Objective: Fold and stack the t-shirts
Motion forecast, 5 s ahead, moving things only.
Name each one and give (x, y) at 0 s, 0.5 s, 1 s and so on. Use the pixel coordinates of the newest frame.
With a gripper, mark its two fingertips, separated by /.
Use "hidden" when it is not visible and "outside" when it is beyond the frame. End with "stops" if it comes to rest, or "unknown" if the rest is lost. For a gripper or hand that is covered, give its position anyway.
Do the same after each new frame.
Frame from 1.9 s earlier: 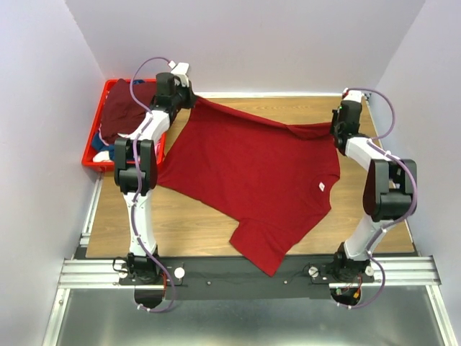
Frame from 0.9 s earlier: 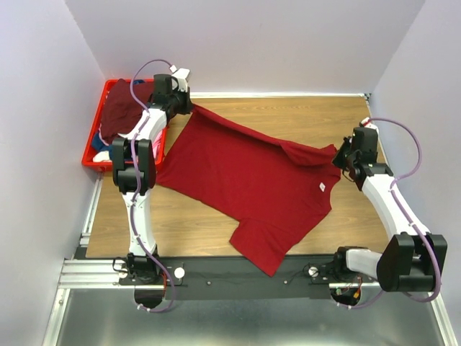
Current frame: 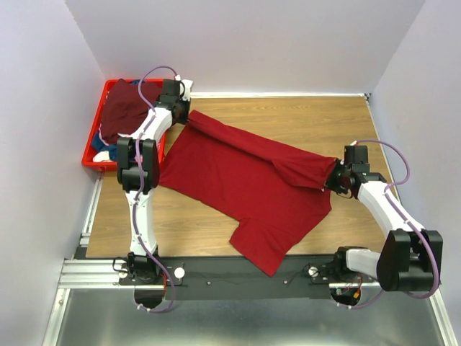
red t-shirt: (252, 185) (252, 185) (252, 185) (252, 185) (252, 185) (252, 185) (253, 186) (254, 186) (255, 184) (273, 174) (275, 172)
robot's left gripper: (184, 119)/(184, 119) (181, 123)/(188, 124) (180, 113)/(194, 115) (190, 126)/(199, 128) (187, 126)/(196, 128) (187, 130)/(195, 131) (187, 130)/(196, 131) (188, 130)/(198, 131) (189, 130)/(199, 131) (195, 131)/(205, 132) (191, 120)/(204, 120)
robot's right gripper: (326, 185)/(326, 185) (320, 188)/(329, 193) (328, 167)/(338, 173) (334, 156)/(341, 164) (333, 160)/(336, 165) (336, 166)/(336, 166) (341, 170)/(341, 170) (337, 163)/(341, 170) (337, 162)/(337, 162) (345, 138)/(345, 138) (348, 121)/(355, 128)

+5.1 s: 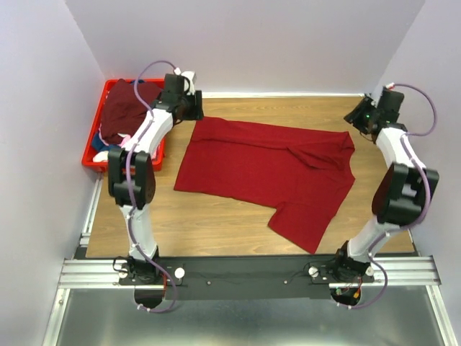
red t-shirt: (275, 172) (275, 172) (275, 172) (275, 172) (275, 172) (275, 172) (275, 172) (269, 172) (263, 172) (256, 172) (256, 172)
robot's left gripper: (189, 115)/(203, 115) (187, 126)/(203, 130) (167, 130)/(185, 132) (169, 130)/(186, 133) (170, 132)/(187, 134) (171, 133)/(188, 135) (174, 134)/(191, 136) (233, 142)/(245, 145) (212, 166)/(223, 165) (193, 163)/(205, 161) (197, 137)/(211, 138)
robot's right gripper: (344, 119)/(352, 124) (300, 164)/(306, 165) (302, 161)/(309, 161) (305, 158)/(309, 158) (309, 155)/(309, 155) (299, 165)/(301, 165) (304, 160)/(312, 161) (341, 164)/(349, 172) (338, 162)/(346, 170) (335, 165)/(342, 172) (323, 168)/(328, 172)

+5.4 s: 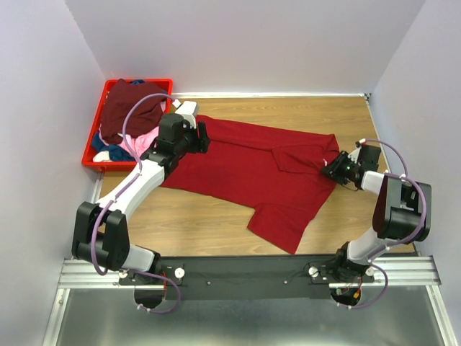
robot's left gripper: (195, 138)/(210, 140) (195, 138)/(210, 140) (195, 138)/(210, 140) (195, 138)/(210, 140) (196, 139)/(210, 142) (195, 140)/(210, 143) (195, 141)/(209, 144) (195, 143)/(209, 146) (195, 143)/(209, 146) (202, 120)/(215, 122) (191, 132)/(204, 133)
robot's right gripper: (321, 170)/(325, 174) (322, 170)/(323, 171) (324, 166)/(324, 166) (320, 182)/(320, 182) (303, 168)/(309, 170) (278, 168)/(285, 168) (283, 168)/(283, 168) (278, 168)/(278, 168) (271, 167)/(274, 167) (310, 143)/(318, 147) (325, 145)/(331, 151)

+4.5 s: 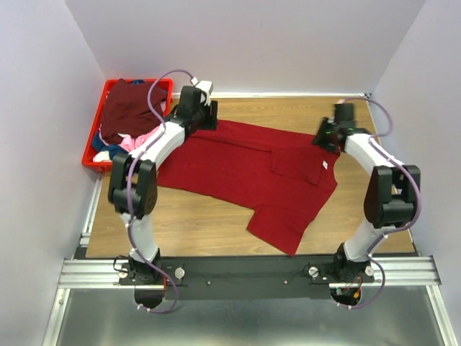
red t-shirt: (256, 172) (256, 172) (257, 172) (272, 162) (277, 157) stops
robot's left gripper: (202, 120)/(215, 122) (191, 132)/(204, 133) (191, 134)/(204, 135) (202, 133)/(215, 133) (187, 127)/(203, 127) (187, 168)/(208, 171) (182, 179)/(198, 180) (185, 183)/(195, 184) (193, 182)/(193, 182) stops
robot's right gripper: (310, 143)/(318, 146) (325, 145)/(331, 151) (328, 145)/(328, 145) (336, 122)/(336, 122) (346, 114)/(353, 119) (329, 144)/(338, 149) (321, 161)/(331, 164) (321, 162)/(330, 165) (329, 168)/(339, 172) (344, 180)/(352, 186) (343, 182)/(346, 184)

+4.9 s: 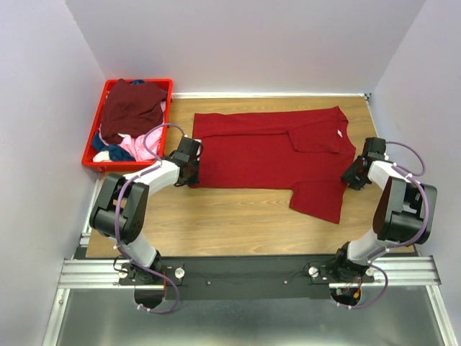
red t-shirt: (279, 155) (281, 153) (280, 147) (279, 143) (279, 141) (279, 140) (279, 139) (279, 139) (279, 139) (278, 137) (275, 135)
robot's left gripper: (192, 182)/(192, 182) (191, 179)/(191, 179) (190, 154)/(190, 154) (193, 149)/(193, 149) (194, 149)/(194, 149) (194, 152)/(194, 152) (191, 151)/(196, 151) (178, 131)/(191, 131) (133, 127)/(160, 122) (137, 138)/(164, 133) (142, 137)/(168, 134)
robot's right gripper: (343, 181)/(348, 186) (347, 181)/(347, 181) (350, 163)/(350, 163) (349, 152)/(349, 152) (348, 148)/(348, 148) (347, 142)/(347, 142) (342, 143)/(348, 147) (340, 140)/(352, 148) (317, 167)/(328, 172) (320, 171)/(320, 171) (321, 130)/(321, 130)

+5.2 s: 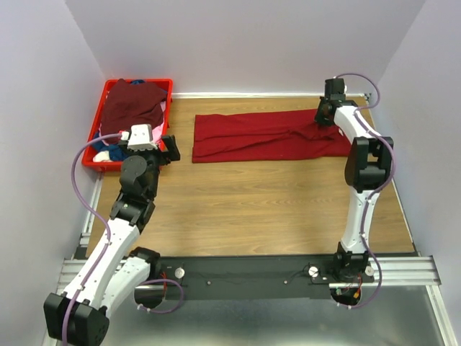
red t-shirt: (274, 135) (274, 135) (274, 135) (274, 135) (272, 136) (262, 140) (258, 142) (257, 144) (262, 157) (264, 161) (264, 161)
robot's left gripper: (145, 138)/(172, 135) (163, 140)/(188, 141) (203, 131)/(223, 134) (212, 149)/(230, 151) (204, 151)/(222, 154) (195, 157)/(213, 160) (189, 168)/(207, 171) (188, 168)/(207, 171) (186, 177)/(205, 179) (184, 145)/(206, 147) (173, 145)/(197, 147)
robot's right gripper: (319, 122)/(319, 122) (313, 115)/(325, 118) (343, 118)/(353, 126) (351, 146)/(355, 157) (348, 146)/(351, 157) (349, 159)/(349, 159) (340, 155)/(342, 159) (328, 148)/(330, 152) (345, 176)/(348, 180) (327, 144)/(334, 151) (289, 156)/(298, 162)

